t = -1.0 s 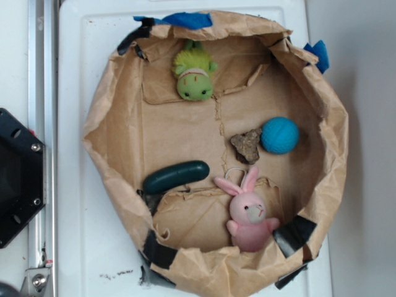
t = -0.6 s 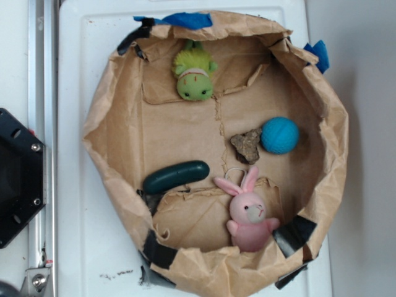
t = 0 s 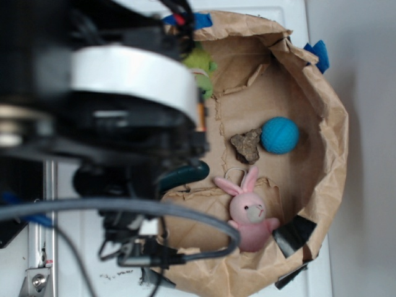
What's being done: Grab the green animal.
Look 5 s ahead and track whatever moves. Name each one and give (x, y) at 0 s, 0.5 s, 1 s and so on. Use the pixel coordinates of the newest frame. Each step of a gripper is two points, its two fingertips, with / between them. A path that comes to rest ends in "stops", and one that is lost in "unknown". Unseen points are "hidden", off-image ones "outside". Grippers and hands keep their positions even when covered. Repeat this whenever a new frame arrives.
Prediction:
robot's right gripper: (146, 110)/(147, 198) (198, 99)/(177, 178) (217, 101)/(186, 174) (256, 107)/(202, 155) (244, 95)/(193, 128) (235, 92)/(186, 117) (223, 93)/(176, 114) (210, 91)/(162, 110) (208, 83)/(162, 105) (211, 82)/(176, 101) (216, 98)/(184, 120)

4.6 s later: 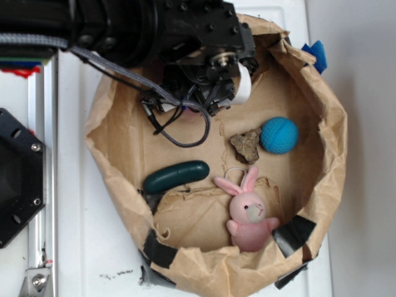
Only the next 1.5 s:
robot's right gripper: (210, 83)/(177, 100) (221, 108)/(190, 133) (213, 124)/(194, 168) (197, 112)/(205, 163)

